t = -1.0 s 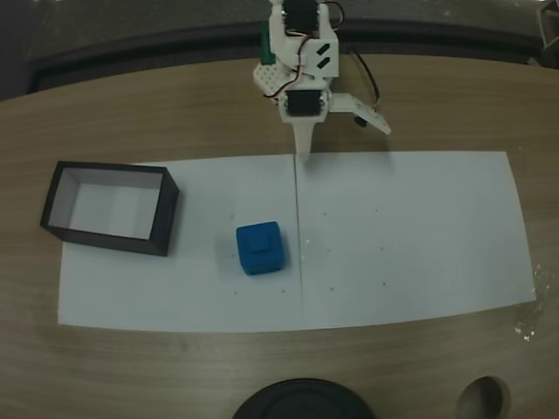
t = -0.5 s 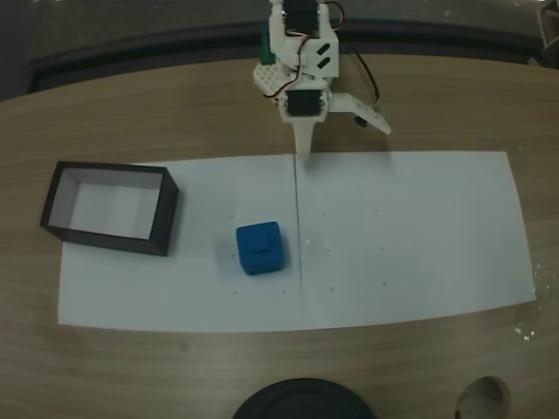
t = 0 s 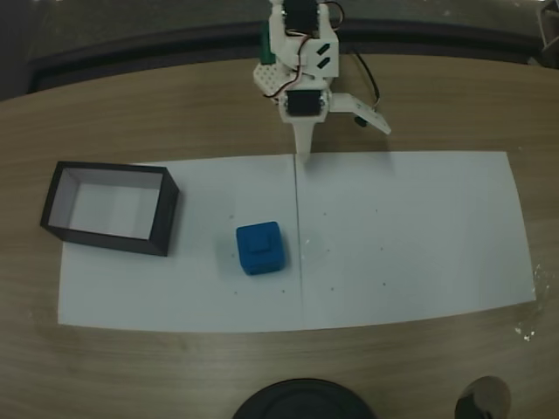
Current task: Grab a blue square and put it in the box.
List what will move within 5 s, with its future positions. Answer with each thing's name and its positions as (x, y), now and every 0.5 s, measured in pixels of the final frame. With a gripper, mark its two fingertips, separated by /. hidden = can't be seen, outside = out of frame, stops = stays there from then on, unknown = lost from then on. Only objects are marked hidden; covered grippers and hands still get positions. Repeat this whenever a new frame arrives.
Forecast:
blue cube: (260, 248) (260, 248) (260, 248) (260, 248) (253, 245) (214, 233) (175, 220) (131, 200) (84, 169) (102, 199) (110, 206)
white robot gripper: (303, 161)/(303, 157) (303, 161)/(297, 155) (303, 161)/(292, 154) (286, 215)/(281, 194) (262, 256)/(264, 223) (211, 244)/(227, 208) (160, 232)/(189, 193) (107, 211)/(146, 178) (60, 173)/(96, 166) (70, 207)/(108, 186) (57, 198)/(107, 171)

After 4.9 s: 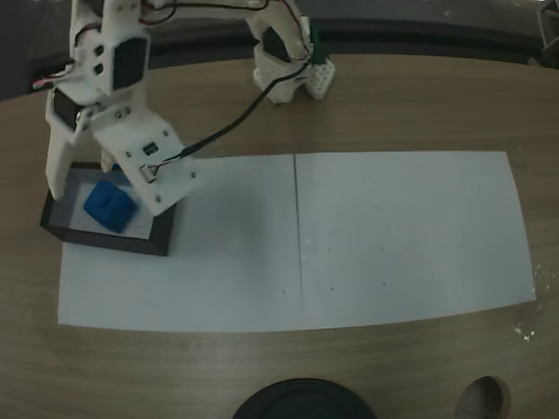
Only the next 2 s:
white robot gripper: (57, 198)/(107, 171) outside (313, 57)/(308, 55) (292, 127)/(292, 124) (289, 162)/(289, 157)

